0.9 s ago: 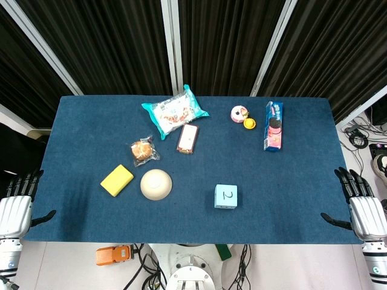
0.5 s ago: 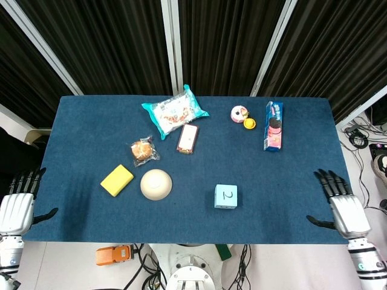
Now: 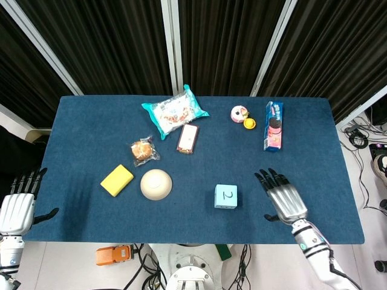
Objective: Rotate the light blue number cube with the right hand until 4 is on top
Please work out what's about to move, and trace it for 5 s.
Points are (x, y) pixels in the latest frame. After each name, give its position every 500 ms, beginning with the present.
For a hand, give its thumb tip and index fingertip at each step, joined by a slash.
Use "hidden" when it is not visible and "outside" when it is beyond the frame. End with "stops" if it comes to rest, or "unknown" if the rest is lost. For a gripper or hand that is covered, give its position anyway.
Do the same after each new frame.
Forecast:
light blue number cube: (226, 196) (226, 196) (225, 196) (223, 191) (227, 178) (236, 172) (241, 171) (252, 169) stops
left robot hand: (58, 208)/(47, 168) (56, 209)/(44, 169) (54, 210)/(40, 171) (53, 211)/(40, 172) (56, 212)/(44, 172) (57, 211)/(46, 171) (57, 210)/(46, 170) (56, 210)/(44, 170) (55, 211)/(43, 171) (54, 212)/(42, 172) (53, 213)/(40, 173)
right robot hand: (265, 216)/(255, 173) (228, 216)/(215, 176) (223, 210)/(215, 179) (219, 202)/(214, 176) (224, 189)/(220, 165) (233, 181)/(231, 158) (239, 180)/(237, 157) (253, 184)/(250, 149) (260, 185)/(256, 148) (256, 184)/(250, 148) (249, 180)/(245, 152)

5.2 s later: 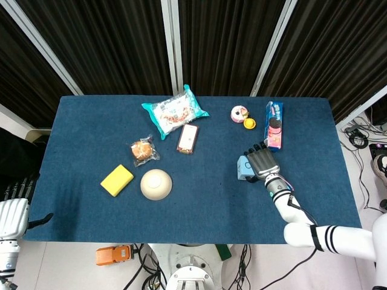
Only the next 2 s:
light blue number cube: (249, 168) (239, 163) (236, 167) (232, 172) (237, 174)
right robot hand: (246, 178)/(244, 153) (236, 172)/(239, 149) (236, 176)/(243, 152) (232, 181)/(238, 158) (241, 186)/(242, 155)

